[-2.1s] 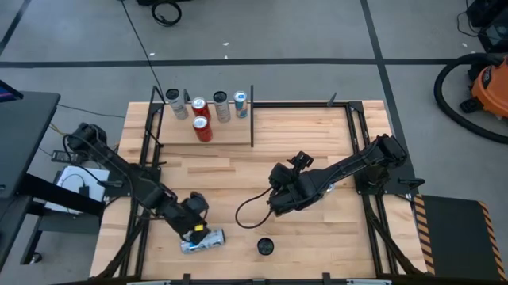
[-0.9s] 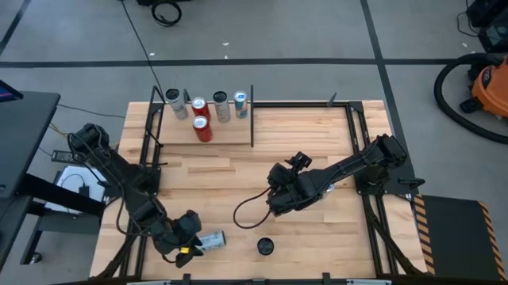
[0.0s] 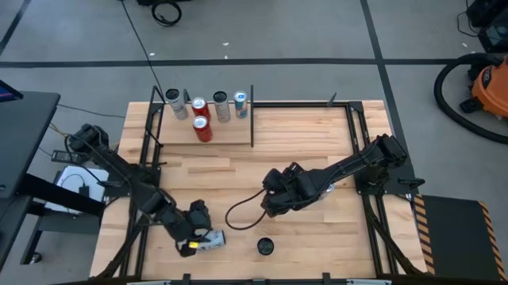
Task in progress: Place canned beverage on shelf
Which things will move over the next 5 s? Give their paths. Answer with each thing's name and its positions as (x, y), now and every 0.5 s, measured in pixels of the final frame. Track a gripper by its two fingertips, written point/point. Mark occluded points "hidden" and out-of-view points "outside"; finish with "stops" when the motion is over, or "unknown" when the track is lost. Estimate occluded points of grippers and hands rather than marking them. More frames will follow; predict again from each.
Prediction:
robot's left gripper: (212, 231)/(211, 242) (217, 214)/(217, 226) (218, 213)/(218, 224) (219, 210)/(219, 221) (218, 205)/(220, 215) (206, 206)/(211, 216) (200, 212)/(205, 229) (196, 233)/(198, 252) (187, 233)/(190, 252) stops
robot's right gripper: (267, 191)/(278, 178) (266, 196)/(276, 181) (254, 205)/(264, 191) (250, 205)/(260, 191) (236, 207)/(246, 194) (222, 207)/(231, 195) (217, 206)/(225, 194) (231, 243)/(233, 230) (239, 251)/(237, 239) (231, 238)/(229, 224) (230, 236)/(228, 221)

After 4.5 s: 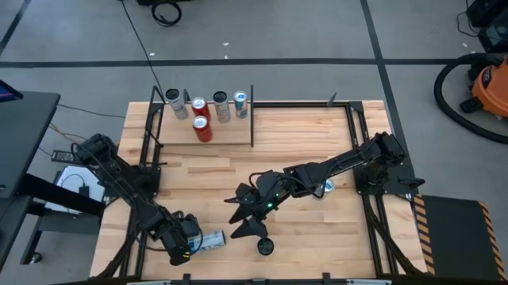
silver and blue slim can: (202, 241) (204, 240) (205, 238) (205, 238) (207, 239) (220, 237) (219, 210) (187, 164) (175, 141) (167, 132) (160, 128)
robot's left gripper: (187, 235)/(190, 254) (186, 234)/(189, 254) (191, 225)/(191, 245) (200, 229)/(197, 249) (199, 228)/(197, 247) (214, 231)/(213, 245) (225, 201)/(229, 215) (187, 160)/(195, 174) (175, 139)/(185, 150) (164, 125)/(175, 135) (162, 125)/(171, 137)
robot's right gripper: (231, 238)/(229, 224) (230, 236)/(228, 221) (229, 233)/(227, 218) (230, 234)/(227, 219) (229, 233)/(227, 218) (231, 235)/(229, 221) (237, 240)/(229, 232) (249, 230)/(233, 228) (244, 213)/(229, 211) (249, 211)/(233, 211) (248, 191)/(233, 192)

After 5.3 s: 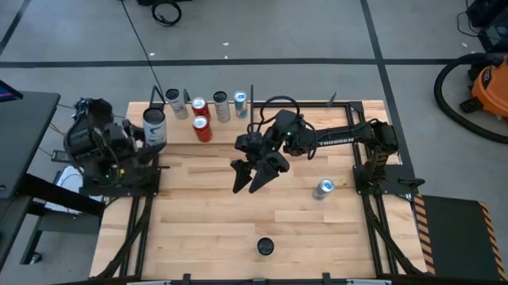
silver and blue slim can: (155, 129) (155, 149) (152, 188) (179, 154) (200, 125) (192, 120) (182, 117) (177, 118) stops
robot's left gripper: (162, 130)/(166, 143) (163, 150)/(163, 164) (169, 181)/(163, 203) (189, 139)/(193, 159) (204, 121)/(210, 137) (191, 118)/(199, 131) (183, 117)/(193, 126) (177, 120)/(188, 126) stops
robot's right gripper: (250, 191)/(234, 192) (250, 189)/(235, 190) (249, 185)/(234, 187) (251, 186)/(235, 188) (252, 187)/(236, 189) (253, 188)/(237, 190) (253, 188)/(237, 190) (256, 193)/(239, 194) (255, 191)/(239, 192) (239, 174)/(225, 175) (236, 171)/(221, 168)

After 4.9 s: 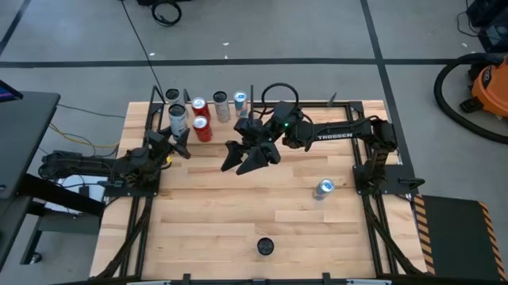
silver and blue slim can: (179, 121) (179, 122) (184, 127) (190, 134) (192, 137) (188, 135) (192, 133) (211, 130) (218, 128) stops
robot's left gripper: (178, 122)/(189, 128) (178, 122)/(189, 128) (189, 128)/(197, 137) (194, 132)/(201, 143) (196, 136)/(202, 147) (195, 135)/(198, 146) (201, 134)/(204, 148) (218, 127)/(222, 142) (224, 125)/(227, 139) (224, 125)/(227, 140) (224, 127)/(228, 146)
robot's right gripper: (237, 172)/(222, 170) (239, 175)/(223, 171) (220, 146)/(216, 138) (214, 121)/(214, 113) (216, 118)/(216, 106) (212, 133)/(210, 114) (211, 137)/(209, 118) (213, 142)/(210, 123) stops

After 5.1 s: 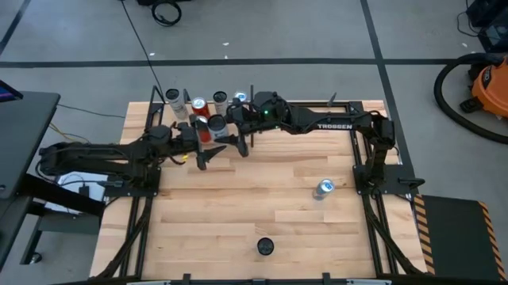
silver and blue slim can: (219, 130) (223, 133) (227, 146) (230, 156) (233, 162) (232, 163) (231, 163) (232, 165) (233, 166) (228, 164) (213, 156)
robot's left gripper: (223, 126)/(227, 146) (210, 120)/(214, 141) (207, 121)/(209, 142) (220, 130)/(220, 150) (226, 141)/(225, 159) (223, 145)/(221, 164) (226, 148)/(223, 167) (233, 152)/(228, 171) (233, 156)/(228, 169) (231, 154)/(226, 168) (212, 147)/(208, 161)
robot's right gripper: (214, 140)/(213, 125) (218, 141)/(218, 127) (221, 156)/(220, 143) (225, 164)/(225, 151) (228, 167)/(228, 155) (230, 170)/(230, 158) (226, 168)/(226, 156) (227, 170)/(227, 158) (228, 171)/(227, 158) (227, 174)/(227, 158) (230, 174)/(228, 156)

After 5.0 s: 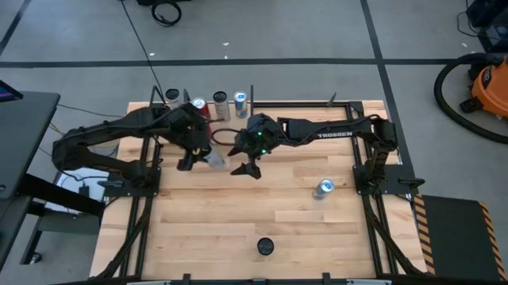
silver and blue slim can: (213, 156) (186, 133) (179, 126) (177, 123) stops
robot's left gripper: (212, 147)/(208, 161) (185, 129)/(186, 142) (176, 117)/(180, 130) (174, 111)/(179, 122) (172, 110)/(179, 120) (172, 109)/(179, 119) (172, 106)/(180, 117) (169, 105)/(178, 116) (166, 105)/(177, 113) (169, 106)/(180, 114) (172, 108)/(183, 117)
robot's right gripper: (230, 174)/(228, 156) (235, 171)/(232, 152) (237, 172)/(233, 153) stops

